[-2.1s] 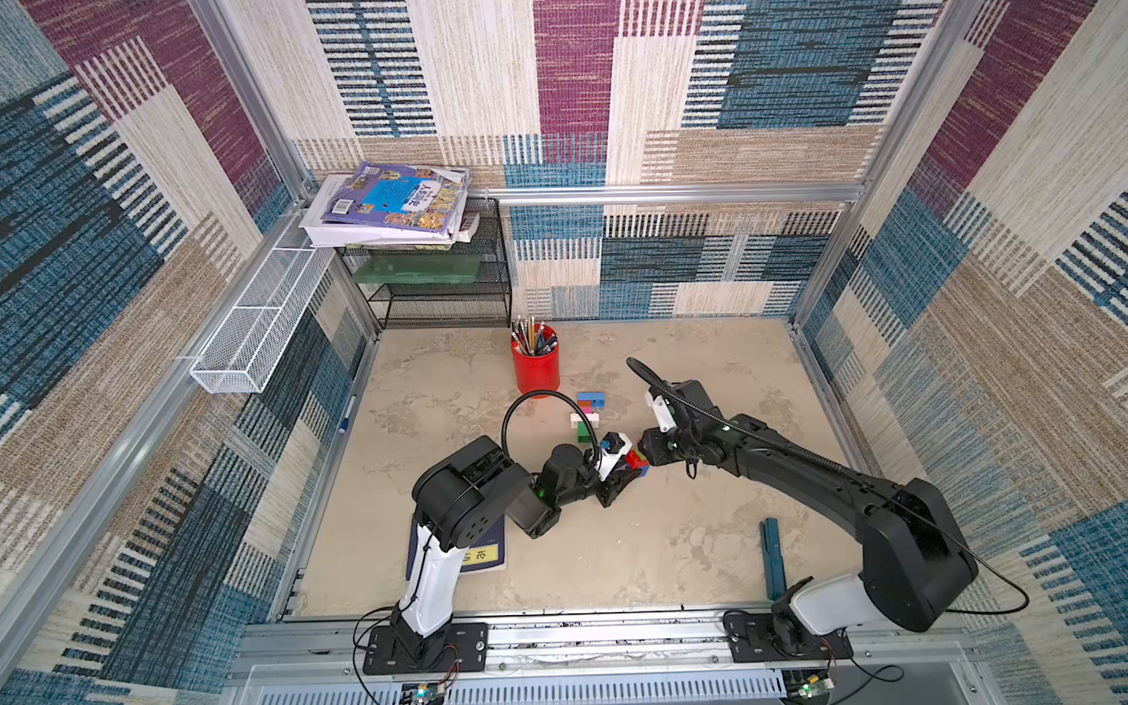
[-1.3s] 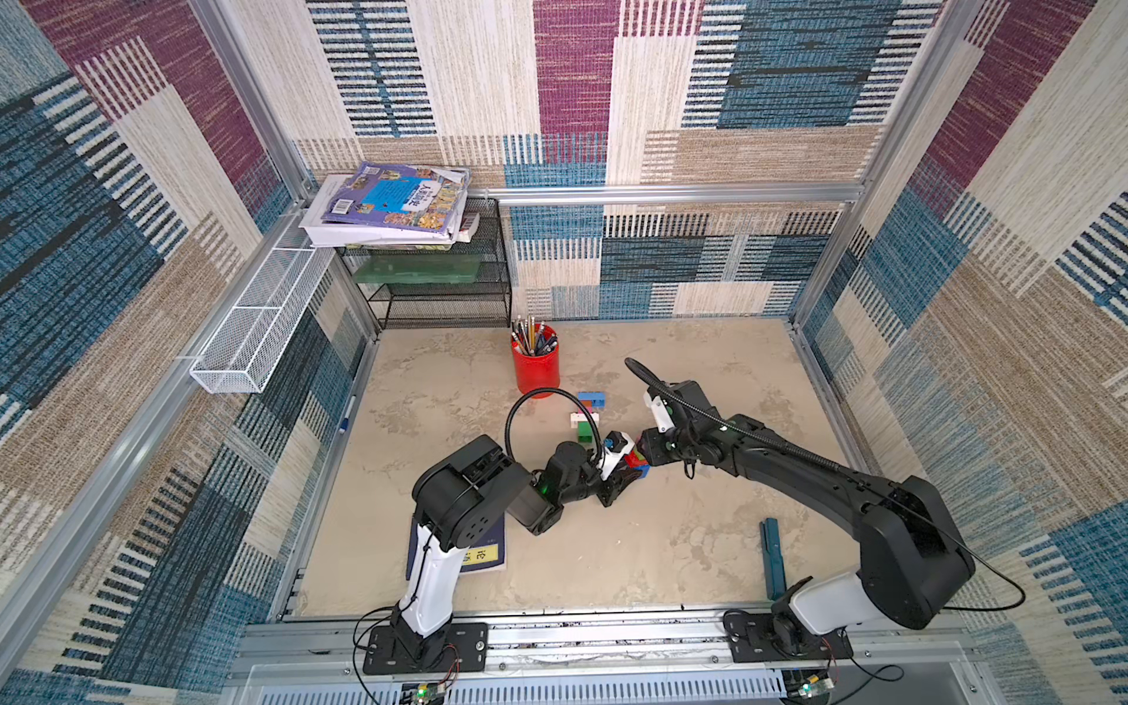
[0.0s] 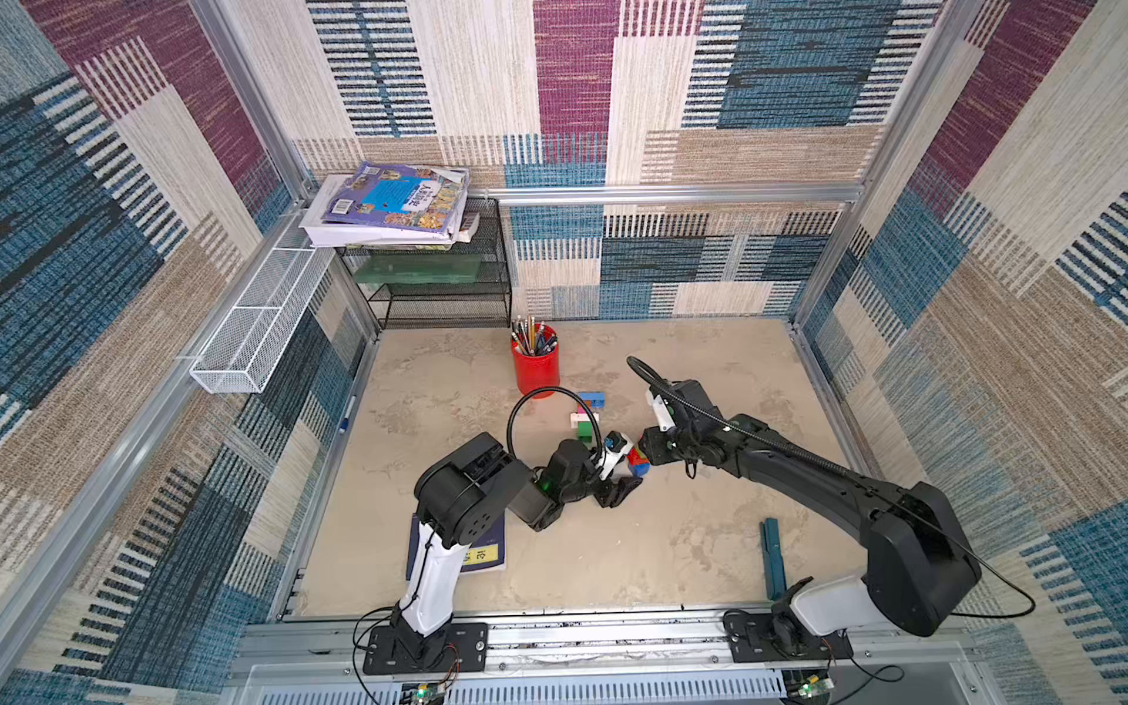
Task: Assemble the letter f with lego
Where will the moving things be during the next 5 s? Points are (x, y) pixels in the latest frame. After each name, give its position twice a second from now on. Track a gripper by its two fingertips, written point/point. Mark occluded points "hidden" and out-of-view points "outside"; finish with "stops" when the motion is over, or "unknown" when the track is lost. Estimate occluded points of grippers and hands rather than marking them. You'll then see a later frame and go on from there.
robot's left gripper: (624, 458)/(641, 481) (608, 458)/(635, 490) (587, 449)/(619, 480) (580, 450)/(613, 481) stops

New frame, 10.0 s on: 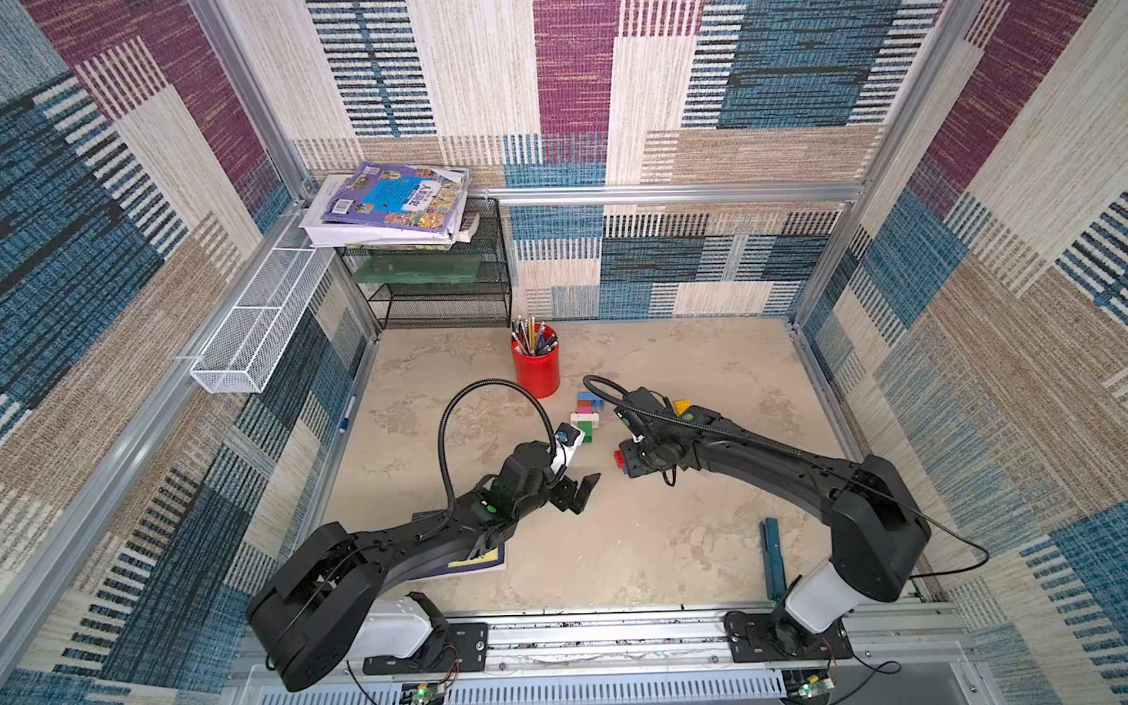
robot's left gripper: (561, 449)/(599, 476) (553, 441)/(593, 464) (520, 439)/(566, 457) (506, 446)/(553, 463) (505, 448)/(552, 465) (505, 447)/(553, 461) (517, 453)/(563, 469) (515, 461)/(560, 477) stops
robot's right gripper: (627, 461)/(648, 455) (634, 474)/(642, 471) (626, 480)/(628, 479) (619, 468)/(621, 467) (613, 460)/(615, 459) (622, 411)/(639, 407) (677, 408)/(700, 405) (673, 395)/(694, 392) (673, 406)/(691, 403) stops

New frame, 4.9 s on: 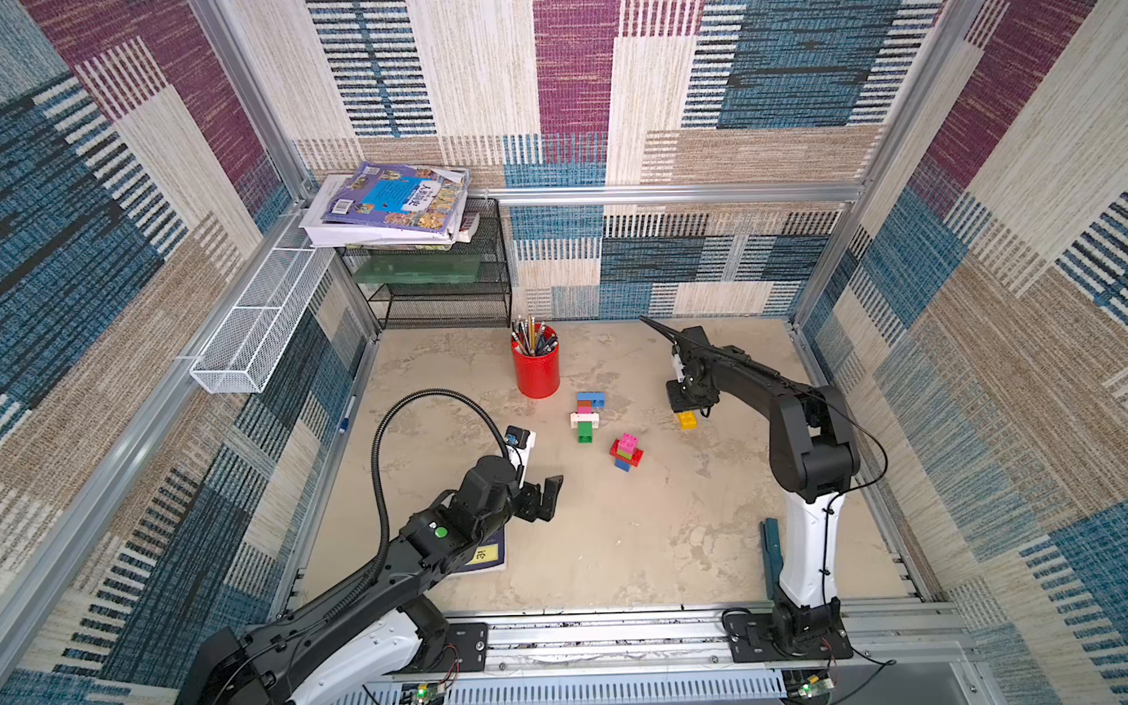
yellow lego brick: (686, 416) (686, 416) (677, 404) (655, 414) (655, 424) (644, 430) (633, 442) stops
robot's right gripper: (675, 405)/(691, 403) (677, 406)/(690, 404) (667, 395)/(680, 391) (639, 400)/(651, 392) (642, 413)/(651, 402) (630, 423)/(636, 412) (620, 436)/(627, 424) stops

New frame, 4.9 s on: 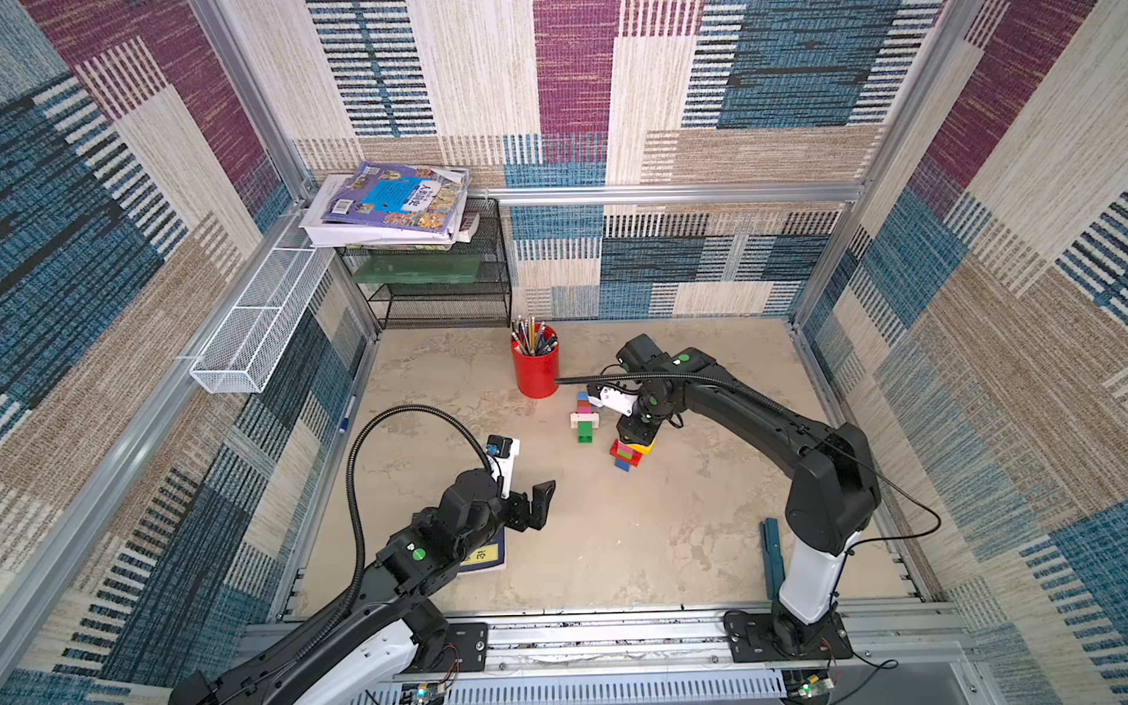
multicolored lego stack: (626, 453) (626, 453) (626, 453) (626, 453) (626, 453) (626, 453) (626, 453) (638, 435) (654, 404) (649, 411) (647, 415)
yellow lego brick: (636, 444) (635, 443) (633, 443) (633, 444) (634, 444) (634, 444) (636, 444) (652, 427) (675, 397) (677, 407) (674, 412)
robot's right gripper: (624, 440)/(630, 428) (623, 441)/(629, 429) (621, 439)/(627, 428) (622, 441)/(629, 430) (622, 440)/(630, 429) (623, 441)/(631, 430) (622, 439)/(630, 428) (638, 420)/(647, 411) (667, 386)/(676, 383) (673, 394)/(679, 395) (670, 403)/(674, 405)

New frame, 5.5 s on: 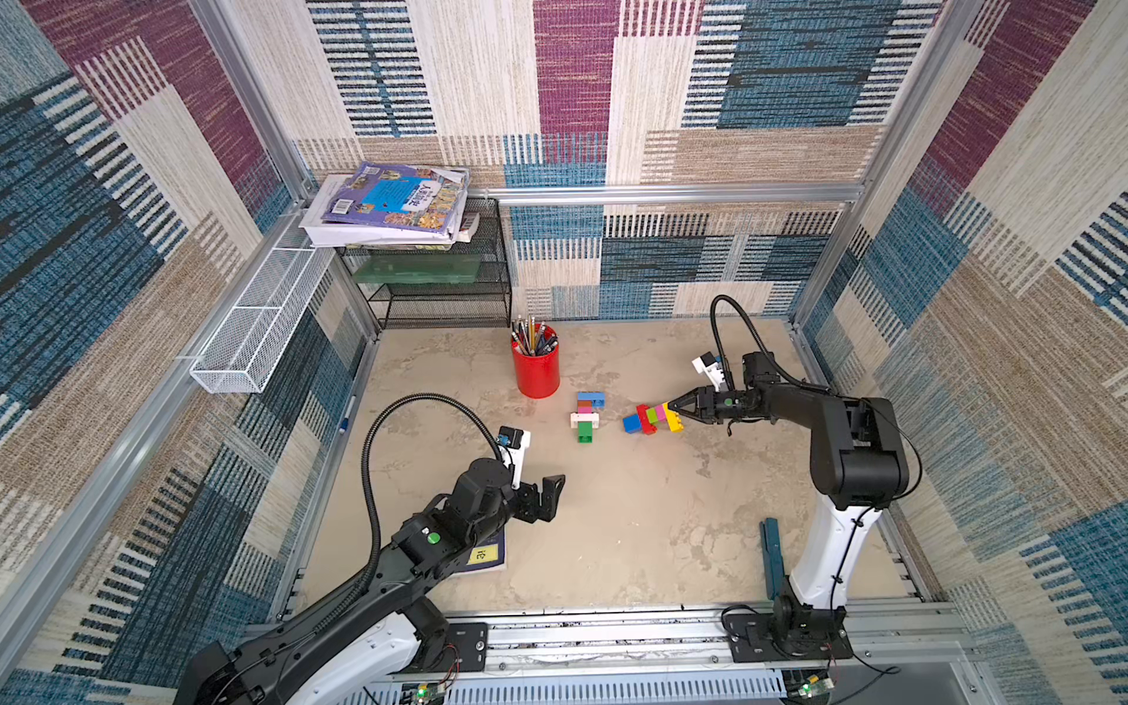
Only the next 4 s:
robot's right gripper: (669, 405)/(673, 408) (667, 408)/(671, 411) (665, 409)/(668, 413) (661, 411)/(665, 415) (657, 406)/(663, 410) (660, 396)/(667, 399) (648, 407)/(656, 406) (647, 437)/(652, 436) (656, 437)/(661, 437)

